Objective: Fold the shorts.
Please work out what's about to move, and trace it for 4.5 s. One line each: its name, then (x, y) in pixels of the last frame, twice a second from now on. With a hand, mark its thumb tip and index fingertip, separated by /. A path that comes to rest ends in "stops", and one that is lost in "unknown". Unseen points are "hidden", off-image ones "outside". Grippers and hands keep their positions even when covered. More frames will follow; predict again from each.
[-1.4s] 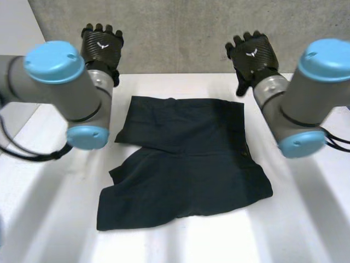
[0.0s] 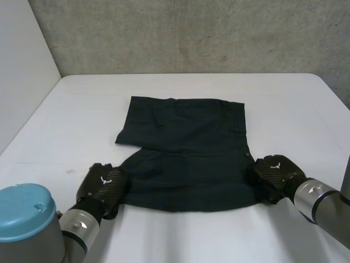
dark shorts: (185, 159) (184, 160) (183, 160) (186, 158) (190, 156) (194, 153) (192, 152) (212, 158) (177, 166) (173, 169)
left robot hand: (118, 203)/(124, 174) (112, 206)/(118, 178) (107, 208)/(113, 182) (115, 192)/(121, 163) (126, 172)/(132, 139) (137, 151)/(144, 115) (128, 151)/(136, 116) (112, 143)/(124, 91) (112, 125)/(119, 66) (141, 167)/(147, 122)
right robot hand: (259, 192)/(249, 171) (265, 182)/(255, 159) (270, 172)/(261, 148) (268, 165)/(258, 138) (265, 159)/(253, 129) (261, 153)/(248, 119) (258, 166)/(247, 144) (276, 145)/(268, 127) (181, 169)/(156, 137) (193, 174)/(173, 141)

